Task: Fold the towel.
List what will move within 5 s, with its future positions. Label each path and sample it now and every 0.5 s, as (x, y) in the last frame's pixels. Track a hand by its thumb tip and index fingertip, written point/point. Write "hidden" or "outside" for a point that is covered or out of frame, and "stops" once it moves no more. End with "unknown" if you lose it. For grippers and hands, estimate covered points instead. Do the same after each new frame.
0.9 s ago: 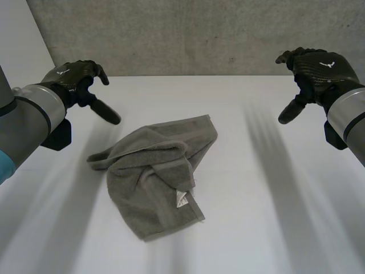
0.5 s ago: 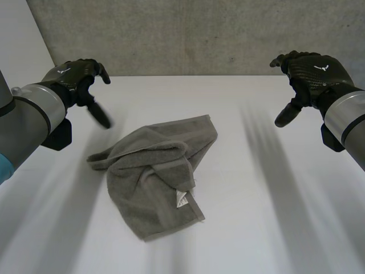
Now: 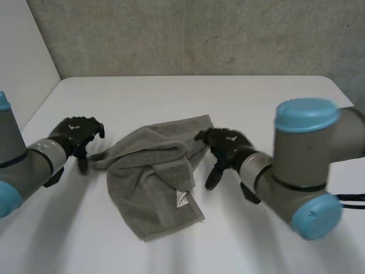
gray towel: (156, 171) (156, 171) (156, 171) (153, 150) (148, 114) (144, 78) (150, 150) (163, 163) (169, 159) stops
left black-gloved robot hand: (84, 171)/(102, 135) (102, 174)/(114, 141) (106, 172)/(117, 147) (94, 143)/(106, 122) (79, 98)/(90, 77) (63, 54)/(74, 33) (108, 197)/(118, 175) (108, 214)/(123, 174) (88, 216)/(101, 178) (89, 236)/(106, 200) (100, 232)/(115, 199)
right black-gloved robot hand: (209, 186)/(196, 138) (190, 189)/(182, 154) (178, 194)/(173, 161) (190, 162)/(183, 133) (213, 106)/(203, 87) (236, 50)/(223, 40) (249, 173)/(236, 162) (297, 169)/(282, 155) (321, 174)/(299, 122) (308, 181)/(286, 131) (305, 192)/(282, 140)

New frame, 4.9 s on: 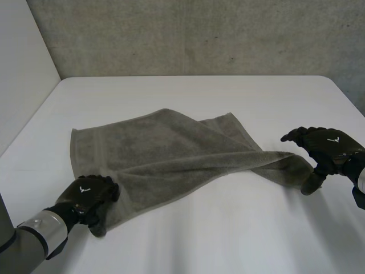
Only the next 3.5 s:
gray towel: (169, 162) (169, 162) (169, 162) (170, 162) (172, 162) (173, 163) (171, 159) (204, 122)
left black-gloved robot hand: (100, 233)/(115, 199) (100, 228)/(114, 199) (100, 223)/(113, 200) (98, 212)/(108, 195) (86, 196)/(94, 181) (77, 190)/(84, 175) (70, 174)/(77, 160) (24, 67)/(27, 48)
right black-gloved robot hand: (305, 191)/(282, 139) (303, 196)/(279, 145) (301, 201)/(277, 151) (300, 202)/(275, 151) (303, 198)/(282, 154) (307, 198)/(288, 166) (307, 172)/(298, 158) outside

